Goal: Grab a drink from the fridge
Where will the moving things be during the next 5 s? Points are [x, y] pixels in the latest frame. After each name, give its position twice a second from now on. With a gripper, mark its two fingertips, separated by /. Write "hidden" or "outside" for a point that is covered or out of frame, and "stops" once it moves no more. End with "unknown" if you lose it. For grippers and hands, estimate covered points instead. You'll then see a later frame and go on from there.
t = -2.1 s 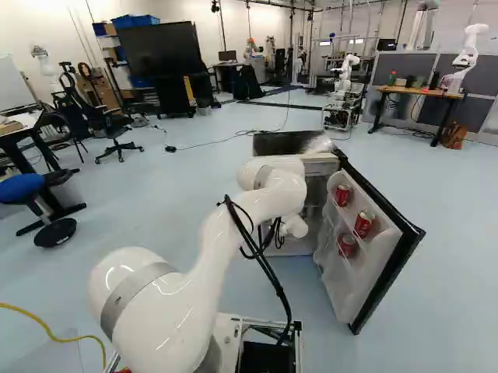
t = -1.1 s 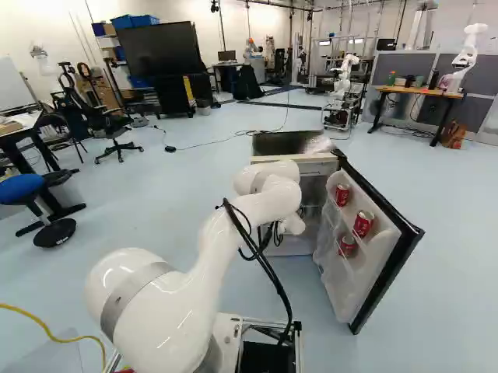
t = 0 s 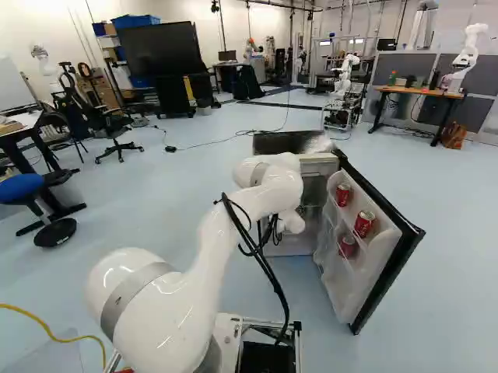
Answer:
robot gripper: [284, 194]/[295, 194] [286, 193]/[297, 193] [291, 193]/[302, 193] [298, 194]/[308, 194] [302, 195]/[313, 195] [304, 194]/[315, 194] [305, 193]/[317, 193] [307, 191]/[319, 191] [307, 184]/[319, 184] [307, 176]/[319, 176] [308, 167]/[320, 167]

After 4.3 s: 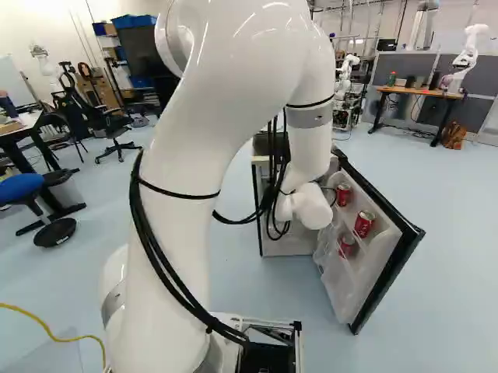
red soda can: hidden hidden hidden hidden [317, 139] [314, 137] [307, 138] [298, 140] [293, 141] stops
robot gripper: [307, 180]/[319, 180] [308, 171]/[320, 171] [309, 162]/[321, 162] [310, 153]/[322, 153] [311, 141]/[323, 141] [309, 137]/[321, 137] [301, 138]/[313, 138] [293, 139]/[305, 139] [284, 140]/[304, 140] [279, 140]/[308, 140] [279, 140]/[310, 140]

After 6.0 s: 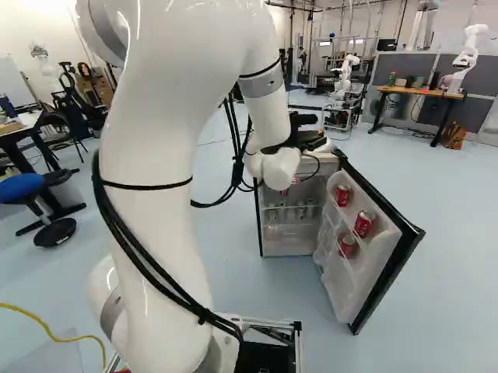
robot gripper: [285, 134]/[321, 134] [296, 130]/[336, 130] [310, 128]/[353, 129] [327, 129]/[372, 131] [346, 130]/[393, 134] [366, 133]/[416, 140] [379, 138]/[429, 147] [388, 143]/[438, 155] [391, 151]/[442, 165] [390, 162]/[439, 176] [388, 175]/[434, 190]

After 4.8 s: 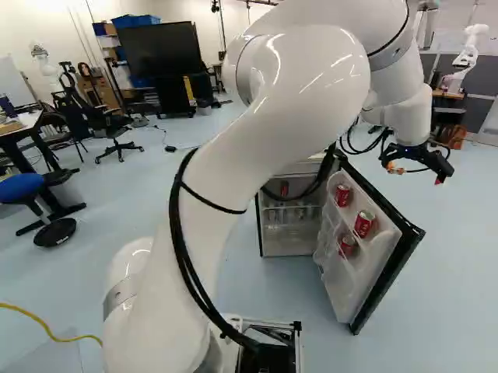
black mini fridge door: [363, 241] [363, 241] [363, 241] [362, 242] [351, 243] [328, 242] [313, 238] [308, 233] [305, 229] [304, 226] [302, 224]
robot gripper: [389, 169]/[437, 184] [387, 182]/[431, 196] [387, 186]/[429, 201] [383, 194]/[426, 210] [374, 202]/[418, 217] [357, 210]/[403, 222] [342, 213]/[388, 223] [327, 214]/[372, 222] [315, 216]/[359, 221] [308, 217]/[351, 220] [304, 218]/[346, 220]

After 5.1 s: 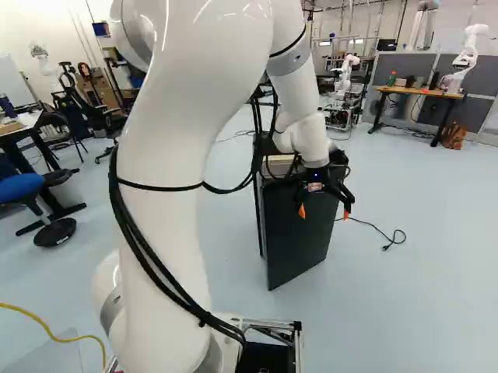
black mini fridge door: [302, 223] [302, 223] [302, 222] [301, 220] [300, 217] [300, 215] [300, 214] [299, 213] [299, 212] stops
robot gripper: [303, 218]/[345, 220] [296, 211]/[335, 209] [288, 204]/[325, 197] [284, 202]/[320, 194] [280, 198]/[316, 190] [277, 195]/[312, 186] [273, 192]/[307, 182] [270, 189]/[303, 178] [269, 186]/[301, 175] [268, 184]/[300, 173] [268, 182]/[299, 170]

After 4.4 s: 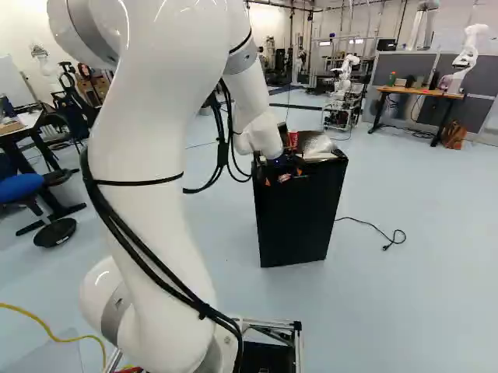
robot gripper: [268, 185]/[300, 173] [268, 182]/[299, 171] [267, 180]/[298, 168] [266, 180]/[297, 169] [266, 181]/[297, 170] [265, 183]/[296, 171] [263, 182]/[297, 170] [264, 168]/[301, 160] [268, 146]/[309, 142] [273, 132]/[314, 130] [277, 132]/[316, 131]

